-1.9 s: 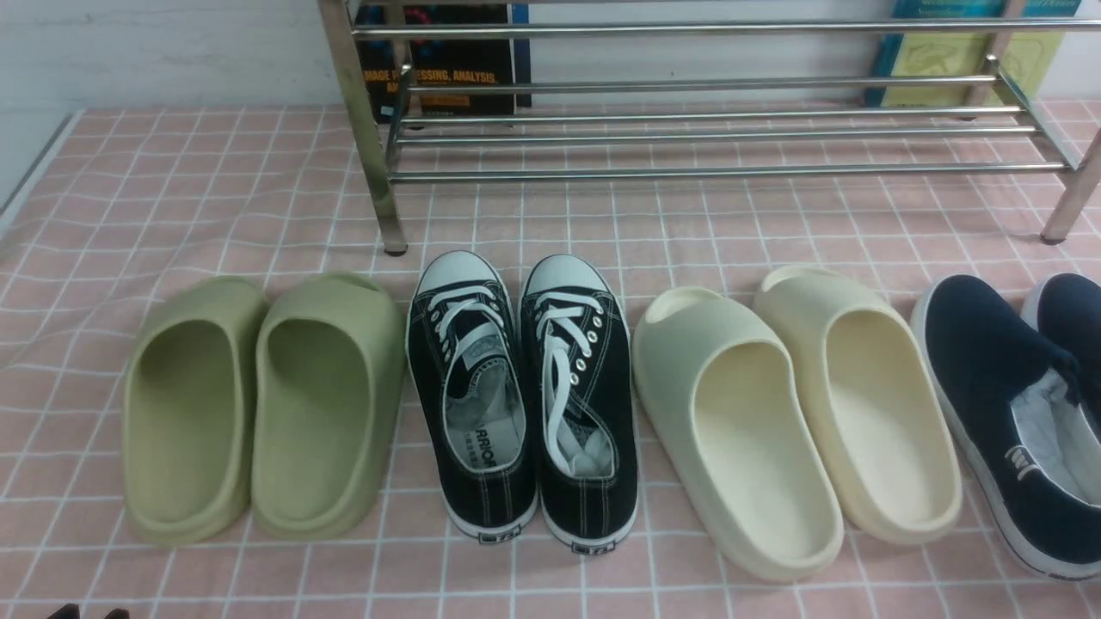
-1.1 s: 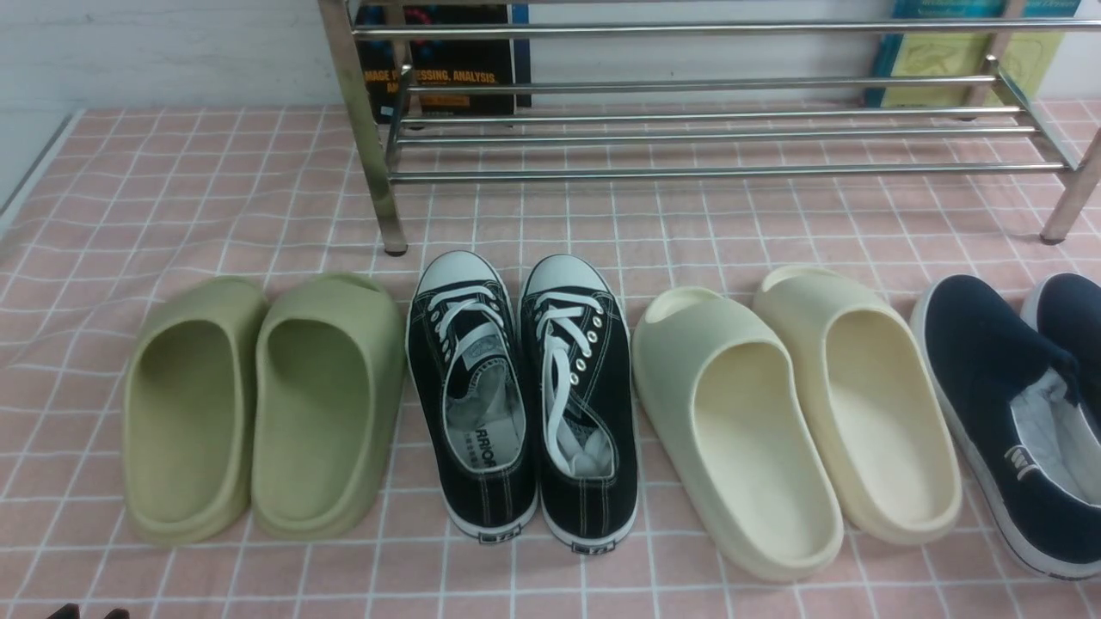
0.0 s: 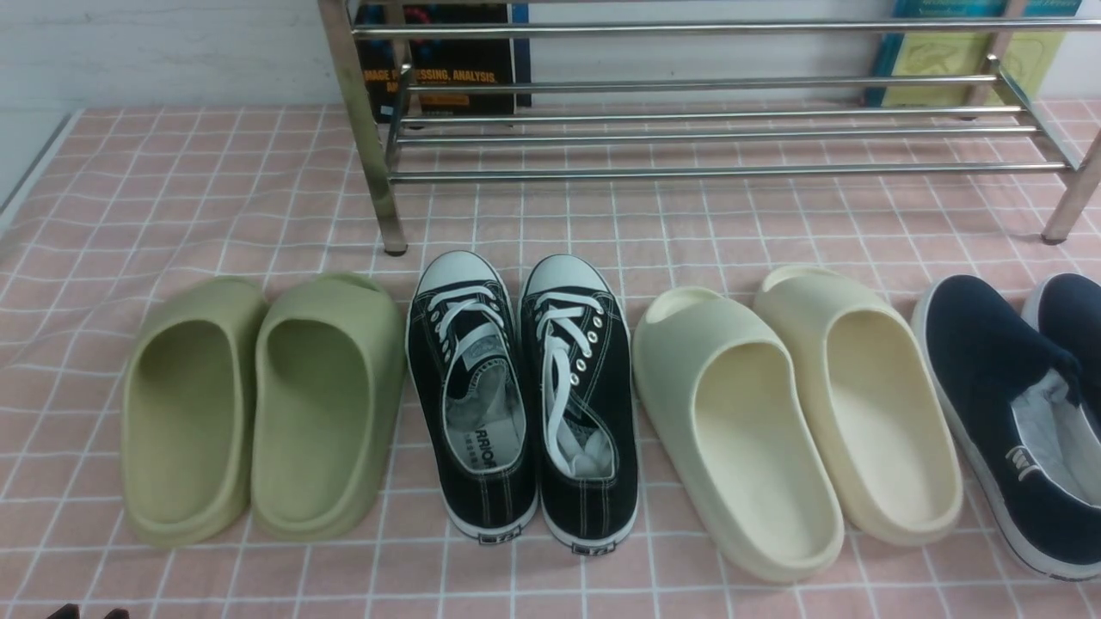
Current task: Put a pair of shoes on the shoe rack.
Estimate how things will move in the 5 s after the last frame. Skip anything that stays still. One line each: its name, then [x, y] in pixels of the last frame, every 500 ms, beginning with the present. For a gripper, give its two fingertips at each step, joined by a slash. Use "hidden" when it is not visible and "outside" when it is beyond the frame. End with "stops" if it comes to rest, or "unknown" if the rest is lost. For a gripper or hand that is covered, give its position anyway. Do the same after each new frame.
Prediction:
navy canvas shoe: [1022, 425] [1022, 425] [1022, 425] [1022, 425] [1022, 425] [971, 272] [903, 160] [885, 137] [878, 135] stops
robot's right gripper: outside outside [1041, 266]/[1067, 263] [1001, 425]/[1053, 419] [1000, 434]/[1006, 434] [954, 272]/[959, 271] [880, 146]/[885, 145] [852, 145]/[857, 144] [839, 136]/[854, 132] [905, 57]/[951, 45] outside

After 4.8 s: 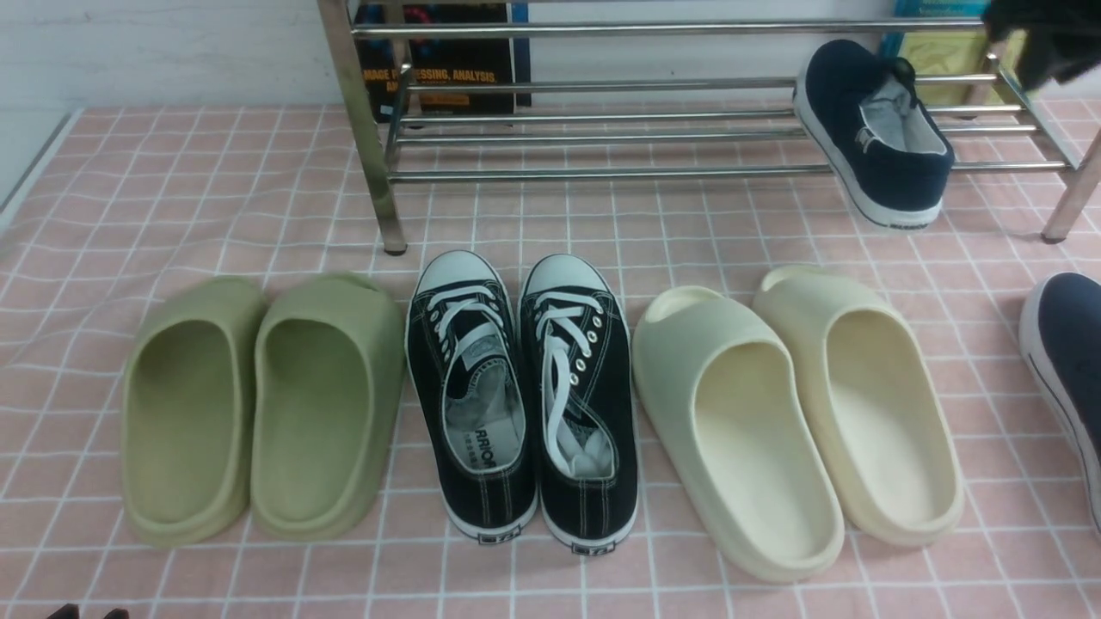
navy canvas shoe: [1094, 406] [1094, 406] [1094, 407] [1071, 240] [1041, 164] [1006, 147] [972, 131] stops
robot's right gripper: [1026, 76]/[1057, 70] outside outside outside [1001, 160]/[1004, 159] [959, 161]/[970, 158] [977, 122]/[1023, 110] outside [1091, 302]/[1091, 302] [1041, 274]/[1041, 274] [1045, 244]/[1045, 244]

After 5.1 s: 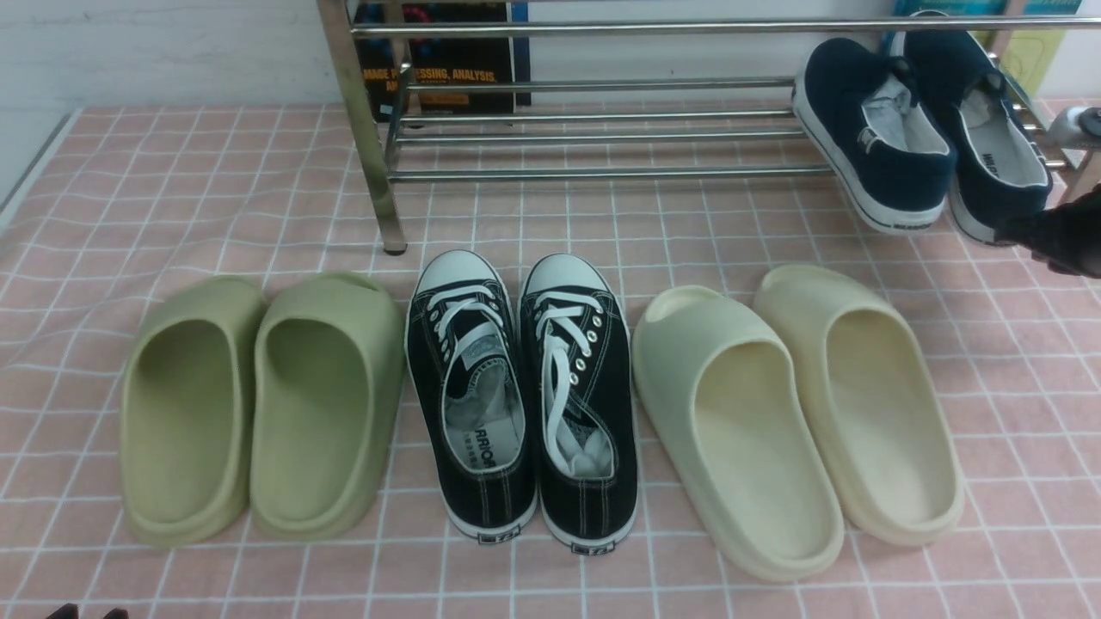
navy canvas shoe: [876, 136] [883, 127] [879, 129] [860, 122] [860, 122] [860, 121] [862, 122] [862, 122] [862, 122] [858, 119] [850, 112]
navy canvas shoe: [974, 131] [974, 107] [974, 113] [955, 114] stops
robot's right gripper: [1043, 243]/[1044, 243] [1043, 190]/[1044, 190] [1017, 226]/[1019, 226] [971, 230]/[994, 229] [1008, 211]/[1025, 209] [996, 205]/[996, 205] [1010, 202]/[1015, 201] [1038, 159]/[1054, 156] [914, 203]/[930, 202] [871, 189]/[884, 188] [914, 236]/[940, 227]

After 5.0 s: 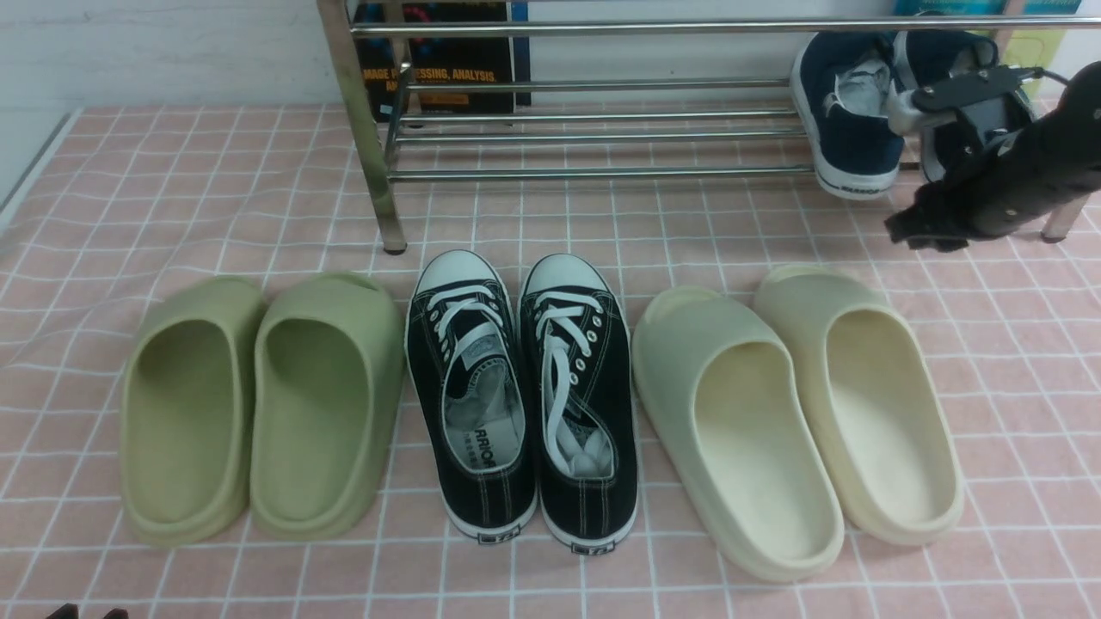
robot's right gripper: [910, 236]/[936, 228] [968, 217]/[997, 211] outside outside outside outside outside outside outside stops

